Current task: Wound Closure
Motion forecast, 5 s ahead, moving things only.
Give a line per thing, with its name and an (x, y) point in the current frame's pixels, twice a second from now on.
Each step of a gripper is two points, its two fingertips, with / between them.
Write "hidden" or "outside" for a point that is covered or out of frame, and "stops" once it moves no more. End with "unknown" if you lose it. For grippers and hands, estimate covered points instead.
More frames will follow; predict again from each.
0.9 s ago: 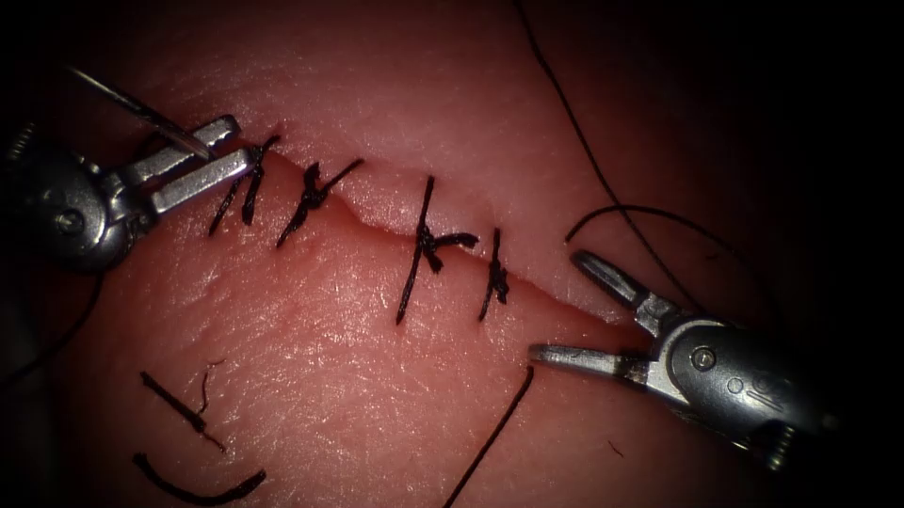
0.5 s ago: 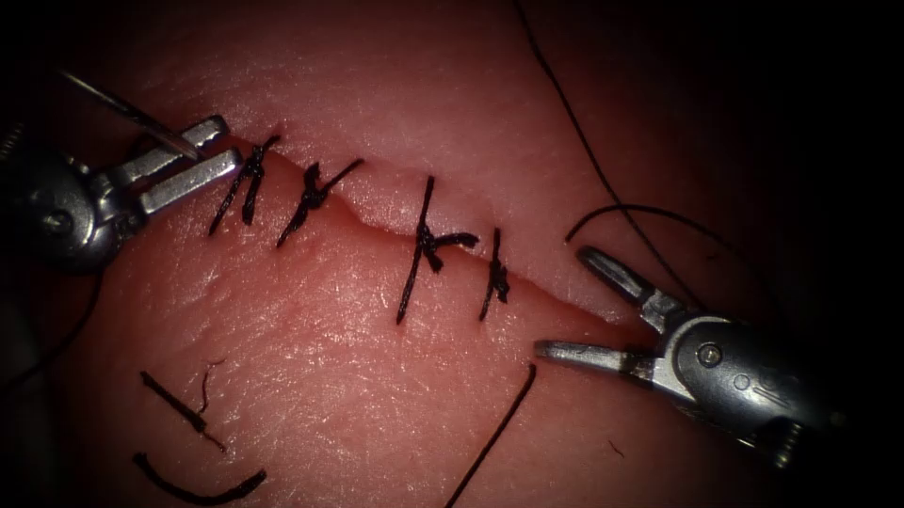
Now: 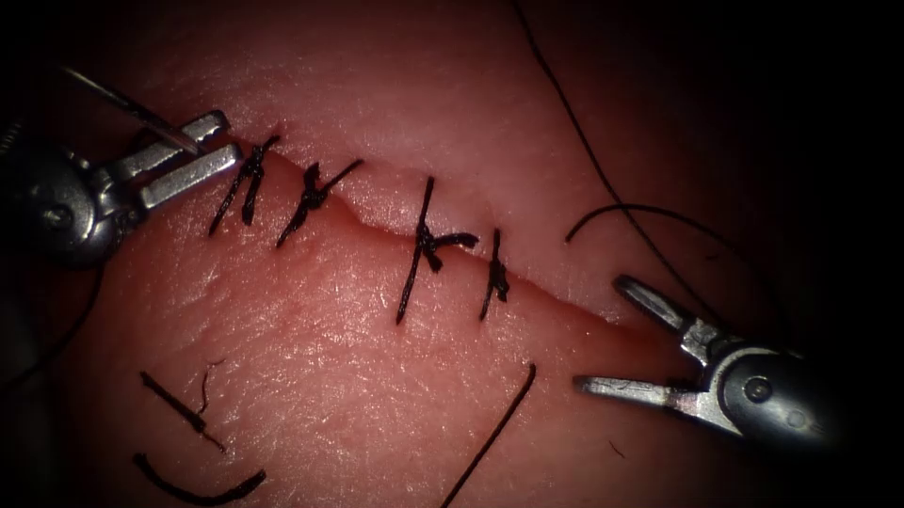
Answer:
black suture thread: (607, 209) (607, 209) (607, 209) (605, 216) (588, 213) (580, 226) (574, 235) stops
curved metal needle: (131, 109) (130, 109) (114, 116) (116, 116) (119, 117) (119, 118) (120, 118) (118, 117) (116, 121) stops
left gripper: (223, 119)/(236, 154) (223, 120)/(237, 154) (206, 123)/(220, 158) (208, 123)/(222, 158) (212, 126)/(226, 161) (213, 126)/(227, 162) (213, 126)/(227, 162) (211, 125)/(227, 160) (208, 129)/(223, 165) stops
right gripper: (616, 281)/(576, 384) (534, 319)/(501, 430) (523, 378)/(520, 397) (516, 433)/(513, 450) outside outside outside outside (586, 358)/(557, 474) (580, 339)/(553, 450) (557, 318)/(531, 428)

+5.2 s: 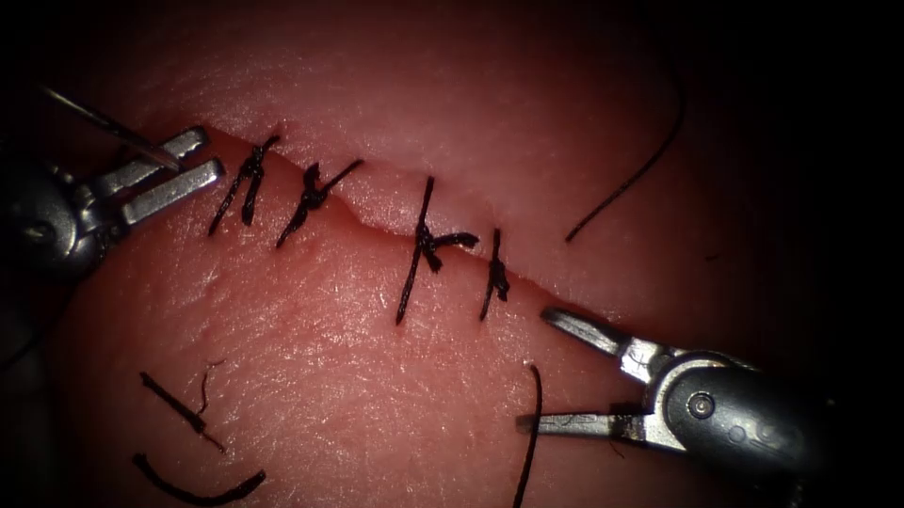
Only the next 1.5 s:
right gripper: (544, 313)/(517, 423) (523, 367)/(504, 442) (501, 421)/(492, 461) (489, 453)/(484, 473)

